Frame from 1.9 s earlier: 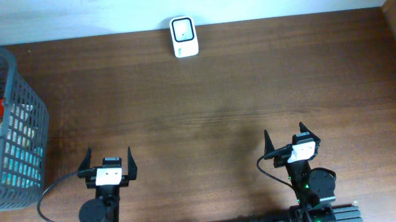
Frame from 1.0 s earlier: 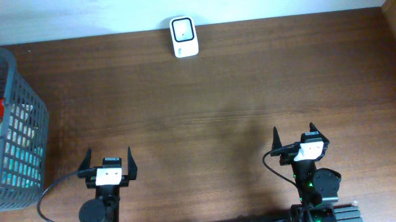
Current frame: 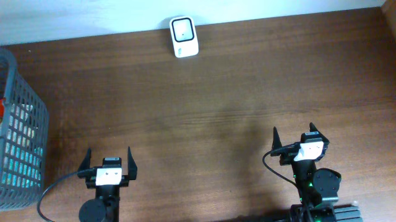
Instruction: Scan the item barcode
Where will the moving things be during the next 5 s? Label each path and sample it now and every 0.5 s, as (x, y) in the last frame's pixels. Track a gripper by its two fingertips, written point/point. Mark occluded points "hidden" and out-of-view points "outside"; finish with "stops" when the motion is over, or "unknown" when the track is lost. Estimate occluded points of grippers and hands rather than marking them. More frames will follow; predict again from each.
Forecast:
white tube with gold cap: (19, 115) (19, 115) (19, 115) hidden (19, 115) (19, 115) hidden hidden hidden (118, 80) (204, 115)
left gripper: (89, 147)/(129, 147) (88, 146)/(129, 145) (51, 122)/(106, 121) (75, 54)/(101, 62) outside outside outside outside outside (113, 63)/(114, 80) (202, 102)/(210, 111)

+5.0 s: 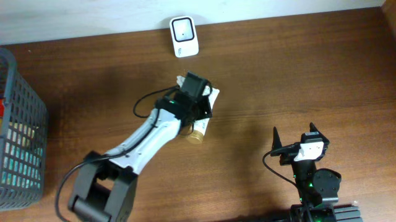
white tube with gold cap: (204, 115) (204, 118) (204, 122) (204, 122) (204, 122) (204, 122) (204, 122) (206, 122) stops
orange spaghetti packet: (1, 109) (1, 109) (1, 109) (1, 109) (1, 109) hidden hidden hidden (187, 122) stops
left gripper: (202, 102)/(210, 111) outside outside outside outside outside outside outside (166, 36)/(166, 55) outside outside

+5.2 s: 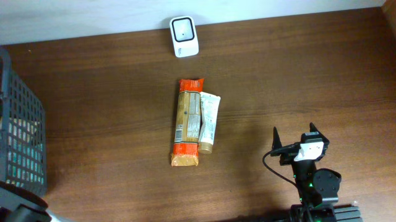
teal wipes packet: (22, 163) (22, 163) (22, 163) (22, 163) (22, 163) hidden hidden hidden hidden (154, 116) (150, 122)
left gripper: outside outside outside outside outside outside outside outside outside (137, 78)/(147, 84) (100, 31)/(109, 53)

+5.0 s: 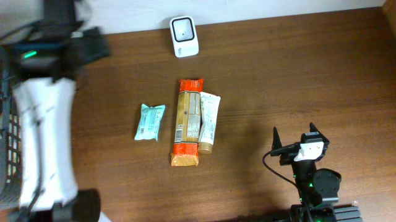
small teal and white tissue pack: hidden (31, 163) hidden hidden hidden (98, 79) (169, 111) (172, 116) (170, 119) stops
left gripper: (100, 31)/(109, 53) outside outside outside outside (100, 68)/(98, 83) (166, 104)/(175, 103) outside outside outside outside

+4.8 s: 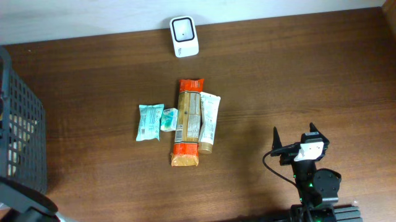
white tube with gold cap: (209, 122) (209, 122) (209, 122) (209, 122) (209, 122) (209, 122) (210, 122) (220, 124) (225, 125) stops
orange spaghetti packet: (187, 122) (187, 122) (187, 122) (187, 122) (187, 122) (187, 122) (189, 122) (199, 124) (205, 125) stops
teal wipes packet: (150, 122) (150, 122) (150, 122) (150, 122) (150, 122) (150, 122) (156, 121) (170, 122) (178, 122) stops
small teal and white tissue pack: (169, 120) (169, 120) (169, 120) (169, 120) (169, 120) (169, 120) (173, 119) (185, 120) (192, 121) stops
pale yellow snack bag: (16, 138) (16, 138) (13, 138) hidden (66, 91) (103, 105) (136, 115) (149, 116) (157, 116) stops
left gripper: outside outside outside outside (69, 91)/(77, 110) (106, 103)/(113, 114) (140, 107)/(145, 115) (160, 95)/(164, 109) (141, 84)/(142, 105) (61, 75)/(61, 104) (62, 77)/(63, 106)

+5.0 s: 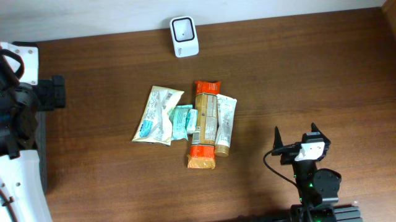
white tube with gold cap: (225, 125) (225, 125) (225, 125) (225, 125) (231, 127) (253, 138) (252, 138) (252, 134) (251, 133) stops
right gripper: (277, 126)/(313, 122) (260, 127)/(293, 112) (241, 99)/(240, 93) (211, 116)/(216, 104) (226, 118)/(235, 109) (249, 133)/(269, 133) (229, 160)/(251, 150) (224, 135)/(241, 128) (235, 131)/(246, 121) (250, 132)/(256, 118) (251, 139)/(257, 128)

